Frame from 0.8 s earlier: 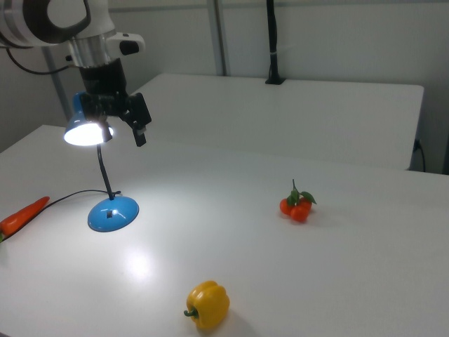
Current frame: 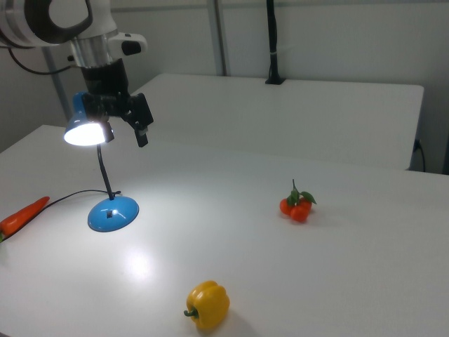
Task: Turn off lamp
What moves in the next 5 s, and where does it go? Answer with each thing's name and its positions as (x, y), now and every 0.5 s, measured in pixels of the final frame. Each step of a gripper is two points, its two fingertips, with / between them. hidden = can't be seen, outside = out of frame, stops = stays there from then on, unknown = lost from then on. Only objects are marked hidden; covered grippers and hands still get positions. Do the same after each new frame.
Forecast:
robot gripper: (110, 140)/(142, 145) (120, 146)/(136, 149) (126, 149)/(131, 149) (120, 165)/(124, 165) (113, 184)/(117, 183) (107, 203)/(110, 202) (106, 212)/(110, 211) (106, 220)/(110, 220) stops

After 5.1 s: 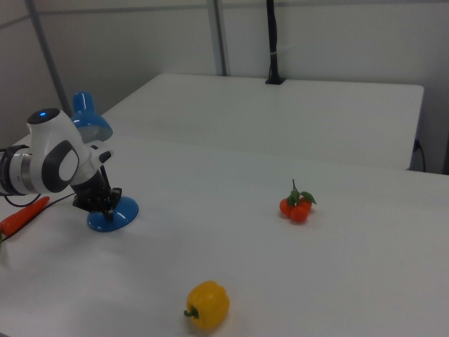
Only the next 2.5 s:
robot gripper: (108, 219)/(112, 218) (107, 226)/(111, 225) (109, 221)/(114, 220) (120, 193)/(124, 193) (124, 168)/(129, 167) (121, 154)/(126, 153)

